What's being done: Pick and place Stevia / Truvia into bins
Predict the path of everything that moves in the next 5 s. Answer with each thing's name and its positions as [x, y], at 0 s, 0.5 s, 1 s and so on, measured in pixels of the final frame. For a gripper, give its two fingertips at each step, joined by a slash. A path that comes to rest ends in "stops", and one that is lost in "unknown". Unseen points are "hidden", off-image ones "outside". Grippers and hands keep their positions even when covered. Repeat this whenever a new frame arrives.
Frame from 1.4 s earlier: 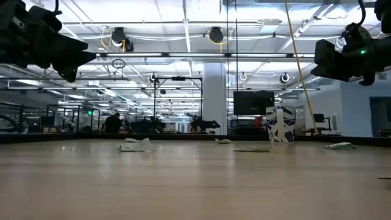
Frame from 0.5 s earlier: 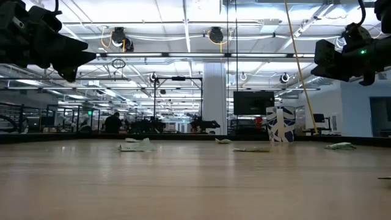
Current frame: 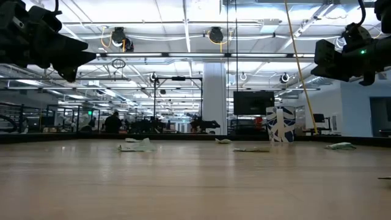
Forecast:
robot's left gripper: [95, 56]/[87, 47] [95, 56]/[86, 47] [95, 56]/[87, 47] [101, 60]/[98, 52] [101, 59]/[98, 50] [101, 59]/[98, 50] [101, 60]/[99, 52] [101, 62]/[99, 54] stops
robot's right gripper: [313, 71]/[316, 71] [313, 71]/[316, 71] [313, 71]/[316, 71] [313, 71]/[316, 71] [313, 71]/[316, 72] [311, 70]/[313, 70] [297, 57]/[299, 58] [297, 78]/[298, 79] [307, 79]/[302, 86] [326, 111]/[316, 115] [326, 144]/[322, 142]

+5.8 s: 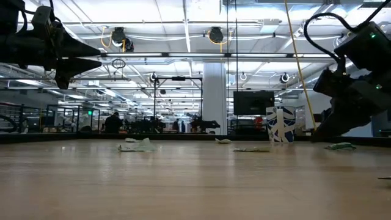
pale sweetener packet: [134, 141] [134, 141] [134, 141] [134, 141] [134, 141] [134, 141] [134, 141] [134, 140] [128, 132] [106, 112] [68, 66]
robot's left gripper: [101, 65]/[100, 55] [101, 65]/[100, 55] [103, 69]/[102, 60] [105, 94]/[112, 91] [121, 125]/[129, 123] [124, 135]/[132, 134] [121, 137]/[128, 136] [123, 145]/[128, 144] [127, 144]/[127, 144] [113, 113]/[113, 113] [76, 72]/[76, 72]
robot's right gripper: [317, 129]/[313, 133] [327, 67]/[318, 84] [318, 56]/[309, 70] [285, 61]/[283, 73] [282, 49]/[278, 59] [282, 50]/[278, 59] [282, 50]/[278, 59] [282, 50]/[278, 59] [282, 50]/[278, 59] [283, 54]/[279, 64] [283, 55]/[279, 64]

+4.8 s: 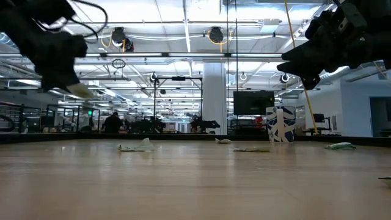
pale sweetener packet: [79, 90] [53, 31] hidden hidden hidden hidden hidden hidden hidden hidden hidden
robot's left gripper: [82, 93]/[82, 93] [58, 40]/[58, 40] outside outside outside outside outside [73, 41]/[72, 39] [84, 47]/[85, 45] [89, 53]/[90, 51] [91, 53]/[91, 52]
robot's right gripper: [283, 55]/[279, 64] [283, 55]/[279, 64] [283, 55]/[279, 63] [282, 54]/[279, 62] [282, 54]/[279, 62] [283, 54]/[279, 62] [277, 39]/[274, 46] [235, 43]/[234, 46] [229, 115]/[230, 114] [217, 124]/[219, 122] [226, 135]/[226, 132]

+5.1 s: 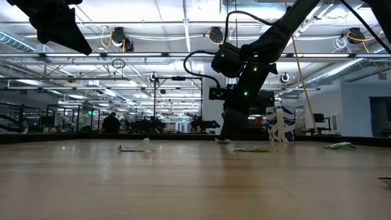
pale sweetener packet: [224, 141] [224, 141] [234, 132] [275, 96] hidden hidden hidden hidden hidden hidden hidden
robot's right gripper: [226, 135]/[227, 132] [231, 140]/[231, 138] [233, 137]/[233, 137] [323, 45]/[323, 45] outside outside outside outside outside [348, 77]/[348, 79] [321, 116]/[319, 118]

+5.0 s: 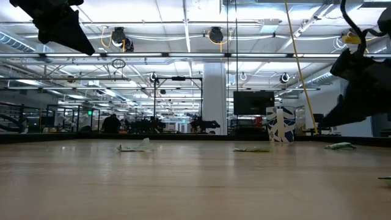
green and white sweetener packet: [340, 146] [340, 146] [340, 146] [340, 146] [340, 146] [340, 146] [339, 146] [332, 146] [326, 145] stops
robot's right gripper: [321, 116]/[319, 118] [321, 128]/[320, 127] [291, 65]/[292, 75] outside [245, 47]/[250, 48] [335, 114]/[342, 110] [346, 140]/[357, 137] [336, 138]/[347, 136] [322, 127]/[335, 127] [325, 140]/[337, 141] [323, 139]/[329, 140]

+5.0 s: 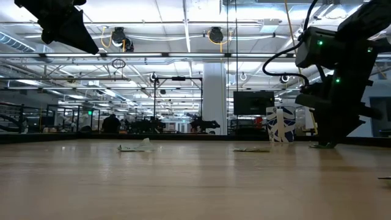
green and white sweetener packet: [323, 145] [306, 129] [307, 58] hidden hidden hidden hidden hidden hidden hidden hidden
robot's left gripper: [97, 53]/[99, 52] [97, 53]/[98, 52] [97, 54]/[98, 52] [93, 63]/[94, 62] [92, 64]/[94, 63] [92, 64]/[94, 63] [101, 57]/[102, 55] [106, 51]/[107, 50] [106, 51]/[107, 49] [105, 55]/[106, 54] [123, 89]/[123, 89]
robot's right gripper: [323, 139]/[329, 140] [307, 122]/[309, 123] [307, 53]/[307, 54] outside outside outside outside outside outside [316, 36]/[315, 42] [279, 52]/[281, 55]

